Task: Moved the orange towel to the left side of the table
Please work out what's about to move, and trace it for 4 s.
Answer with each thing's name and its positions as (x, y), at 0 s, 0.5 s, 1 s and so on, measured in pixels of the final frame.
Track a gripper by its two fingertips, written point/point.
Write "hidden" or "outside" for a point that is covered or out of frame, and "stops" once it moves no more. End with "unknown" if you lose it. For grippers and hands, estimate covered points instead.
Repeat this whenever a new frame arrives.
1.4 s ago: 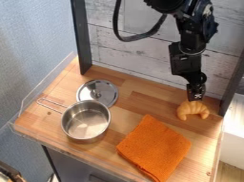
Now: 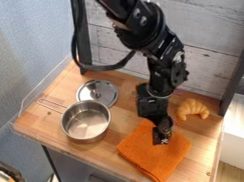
orange towel: (154, 147) (154, 147) (154, 147) (155, 139) (149, 122) (139, 107) (129, 101) stops
round metal lid: (97, 94) (97, 94) (97, 94) (97, 94) (97, 94) (97, 94) (90, 92) stops
black robot gripper: (160, 146)/(158, 142) (155, 157)/(153, 153) (152, 160)/(151, 157) (154, 149)/(153, 146) (149, 130)/(148, 128) (139, 116)/(137, 114) (129, 110)/(128, 108) (130, 102)/(128, 99) (131, 93)/(128, 90)

